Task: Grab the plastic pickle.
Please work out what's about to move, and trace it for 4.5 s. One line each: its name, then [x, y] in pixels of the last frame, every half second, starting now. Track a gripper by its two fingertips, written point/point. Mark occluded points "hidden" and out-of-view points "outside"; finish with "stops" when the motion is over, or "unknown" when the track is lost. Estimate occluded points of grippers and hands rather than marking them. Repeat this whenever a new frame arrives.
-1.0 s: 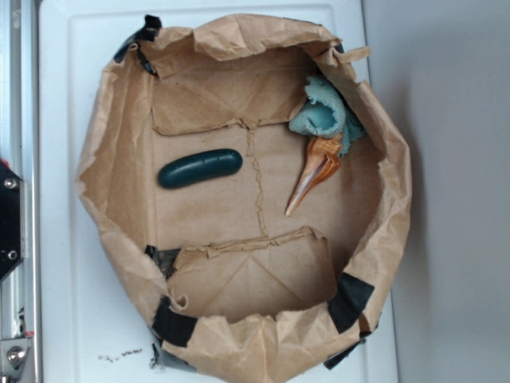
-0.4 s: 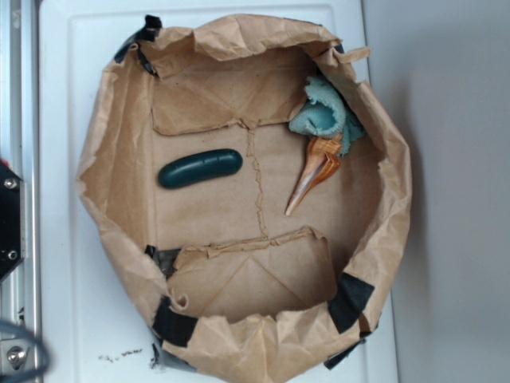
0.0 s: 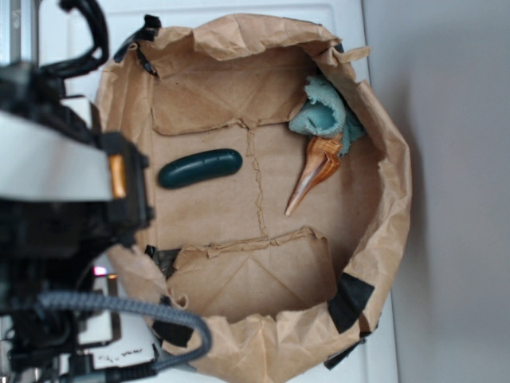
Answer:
robot's right gripper: [103, 180]/[111, 306] [107, 179]/[116, 305] [190, 154]/[214, 248] [206, 157]/[223, 231] [206, 167]/[220, 225] [201, 190]/[208, 216] [204, 180]/[211, 202] [202, 157]/[216, 207] [200, 159]/[216, 226] [213, 180]/[224, 230]

